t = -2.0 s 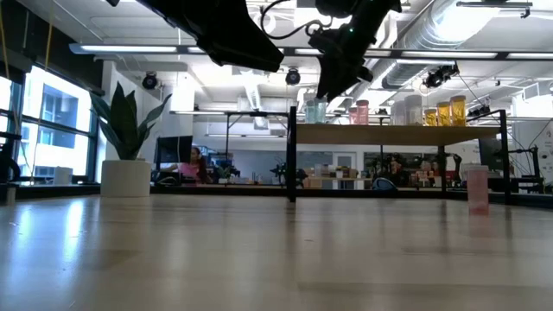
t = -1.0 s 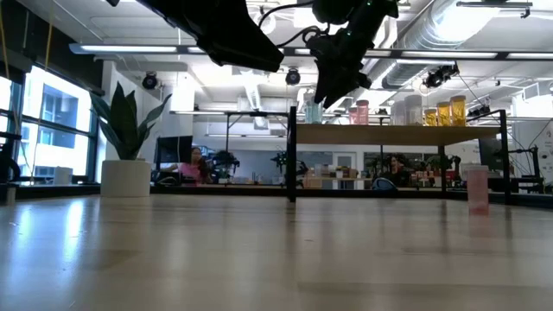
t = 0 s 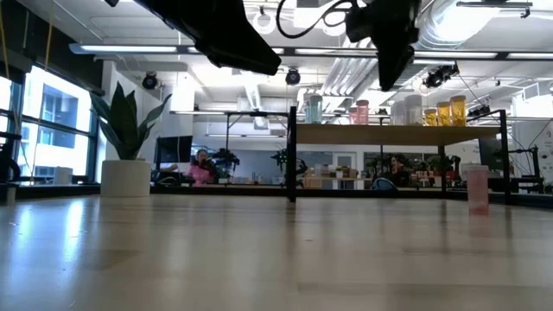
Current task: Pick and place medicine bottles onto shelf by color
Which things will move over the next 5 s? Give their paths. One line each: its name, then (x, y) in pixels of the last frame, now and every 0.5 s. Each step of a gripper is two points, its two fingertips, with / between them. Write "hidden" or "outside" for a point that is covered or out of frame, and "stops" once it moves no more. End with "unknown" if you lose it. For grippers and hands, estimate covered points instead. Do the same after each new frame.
pink medicine bottle: (478, 190) (478, 190) (478, 190) (478, 190) (478, 190) (478, 190) (478, 190) (479, 190) (408, 108) (363, 48) (366, 62)
robot's right gripper: (381, 86)/(384, 92) (436, 97)/(436, 102) (481, 125)/(485, 131) (475, 143)/(480, 148) (467, 142)/(474, 148) (463, 153)/(474, 158) (470, 172)/(481, 174) (474, 174)/(480, 175) (429, 121)/(433, 126) (364, 27)/(368, 32) (366, 50)/(371, 53)

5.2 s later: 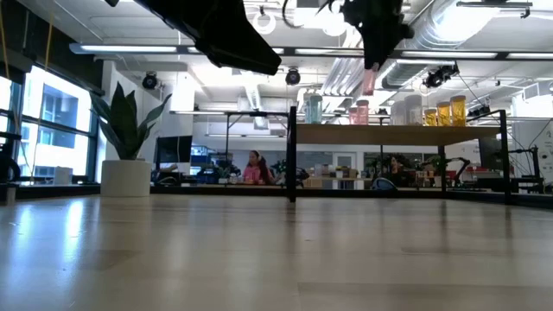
pink medicine bottle: (370, 79) (365, 101) (366, 102) (367, 105) (367, 109) stops
robot's left gripper: (277, 72)/(280, 66) (277, 72)/(280, 66) (277, 72)/(280, 66) (277, 72)/(280, 67) (276, 73)/(279, 68) (276, 73)/(279, 68) (276, 73)/(279, 68) (261, 81)/(261, 73) (215, 79)/(211, 68) (179, 74)/(172, 62) (155, 65)/(148, 53)
robot's right gripper: (371, 67)/(376, 69) (366, 93)/(370, 93) (366, 93)/(372, 94) (365, 101)/(371, 101) (365, 101)/(373, 101) (365, 102)/(375, 102) (367, 92)/(377, 92) (382, 31)/(388, 35) (396, 20)/(398, 24) (431, 45)/(429, 54) (452, 57)/(446, 69)

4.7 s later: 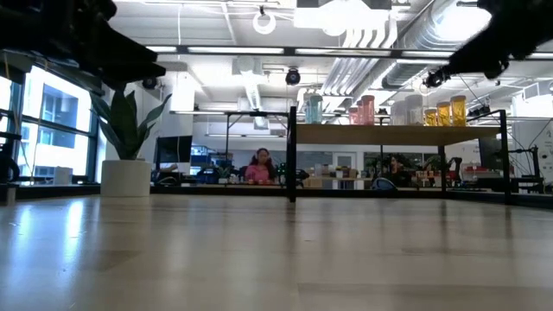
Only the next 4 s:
robot's left gripper: (167, 72)/(159, 60) (147, 80)/(140, 70) (144, 72)/(138, 60) (145, 71)/(140, 59) (145, 71)/(140, 55) (142, 85)/(138, 73) stops
robot's right gripper: (446, 60)/(441, 70) (445, 59)/(439, 71) (437, 81)/(432, 87) (438, 98)/(436, 104) stops

